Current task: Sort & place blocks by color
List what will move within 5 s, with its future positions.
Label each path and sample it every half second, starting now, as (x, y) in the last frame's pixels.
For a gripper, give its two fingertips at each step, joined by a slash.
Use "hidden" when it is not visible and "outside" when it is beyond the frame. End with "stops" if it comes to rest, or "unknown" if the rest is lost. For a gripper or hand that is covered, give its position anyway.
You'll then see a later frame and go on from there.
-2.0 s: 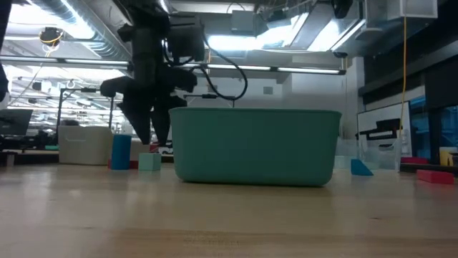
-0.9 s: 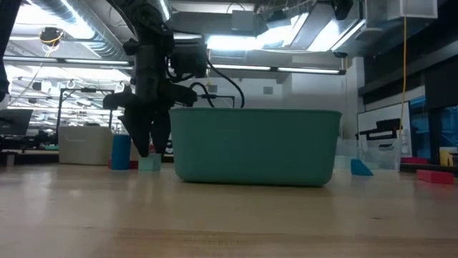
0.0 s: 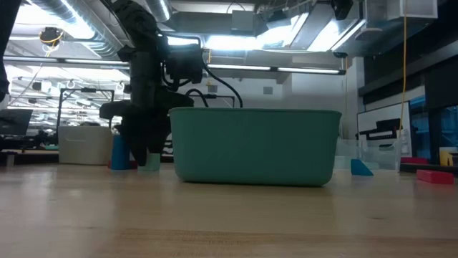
light green cube: (149, 162) (148, 161) hidden (198, 6) (198, 4) hidden hidden hidden hidden (222, 5) (225, 5)
robot's left gripper: (156, 164)/(143, 165) (154, 161)/(147, 162) (196, 71)/(196, 66) (212, 5)/outside (202, 6)/outside outside outside outside outside outside outside

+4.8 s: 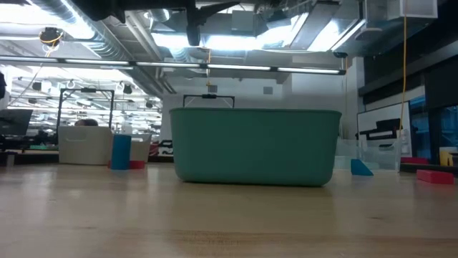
light green cube: (225, 5) hidden hidden hidden hidden (336, 83) (351, 112) (364, 149) (357, 157) (354, 159) (354, 162)
robot's left gripper: (241, 0)/outside outside outside outside stops
robot's right gripper: outside outside/(275, 0) outside outside outside (317, 47)/(325, 53) (344, 127)/(354, 127) (354, 155)/(366, 156) (344, 161)/(355, 162) (344, 167)/(356, 168) (343, 167)/(356, 169)

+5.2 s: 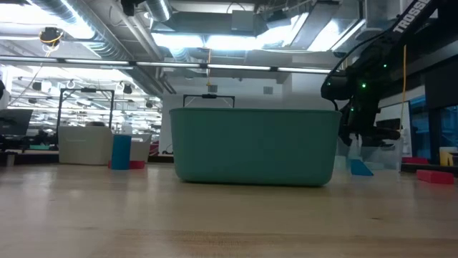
robot's left gripper: outside outside outside outside outside outside (163, 25)/(168, 11) (126, 106)/(136, 99) (126, 124)/(137, 119) (120, 137)/(131, 134) (120, 140)/(129, 137)
robot's right gripper: (341, 167)/(358, 169) (337, 163)/(360, 165) (317, 96)/(335, 105) (297, 3)/(296, 31) outside stops

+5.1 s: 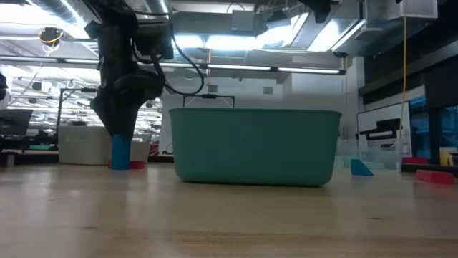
blue cylinder block: (121, 152) (121, 152) (121, 152) hidden hidden hidden (161, 2) (143, 34) (105, 99) (86, 137) (81, 146)
robot's left gripper: (119, 142)/(128, 140) (121, 148)/(130, 147) (121, 147)/(127, 147) (127, 137)/(131, 135) outside outside outside (189, 30)/(193, 23) (103, 98)/(110, 98) (88, 137)/(95, 138) (85, 138)/(94, 138)

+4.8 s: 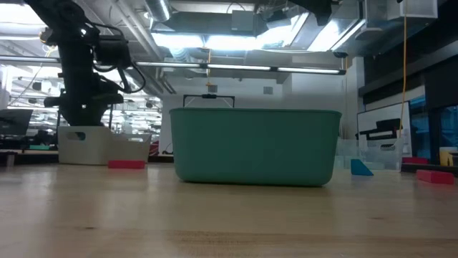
robot's left gripper: (86, 138)/(94, 138) (85, 138)/(95, 138) (102, 122)/(112, 122) (165, 35)/(172, 26) outside outside stops
robot's right gripper: outside outside outside/(286, 0) outside/(286, 0) outside/(286, 0) outside/(286, 0) (298, 12)/(302, 40) (352, 131)/(369, 135) (348, 155)/(368, 154) (348, 175)/(368, 171) (348, 181)/(365, 177)

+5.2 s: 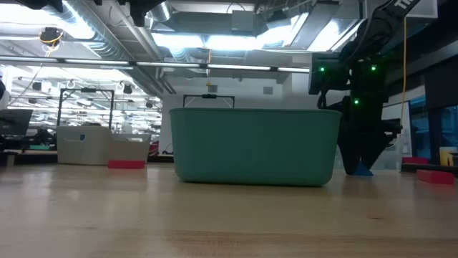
blue triangular block: (361, 168) (362, 157) (317, 89) (273, 27) (255, 5) (246, 4) (237, 3) stops
robot's left gripper: outside outside outside outside (182, 8)/outside (215, 21)/(218, 10) (226, 11)/(230, 1) (232, 10)/(239, 3) (238, 2)/outside (242, 1)/outside (243, 1)/outside
robot's right gripper: (349, 181)/(364, 177) (355, 167)/(361, 165) (297, 93)/(301, 105) (265, 11)/(266, 26) outside/(251, 13) (234, 2)/(235, 18) outside/(232, 11) stops

